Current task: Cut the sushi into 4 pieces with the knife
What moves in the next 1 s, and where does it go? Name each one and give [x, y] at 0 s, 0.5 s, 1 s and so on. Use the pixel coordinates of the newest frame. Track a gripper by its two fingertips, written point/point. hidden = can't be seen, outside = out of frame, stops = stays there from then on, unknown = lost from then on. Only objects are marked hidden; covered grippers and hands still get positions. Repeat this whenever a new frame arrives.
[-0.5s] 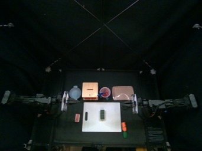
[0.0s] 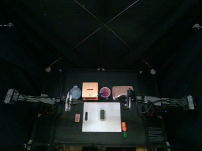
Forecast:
robot's right gripper: [116, 97]/[116, 97] [107, 95]/[109, 89] [105, 96]/[106, 90]

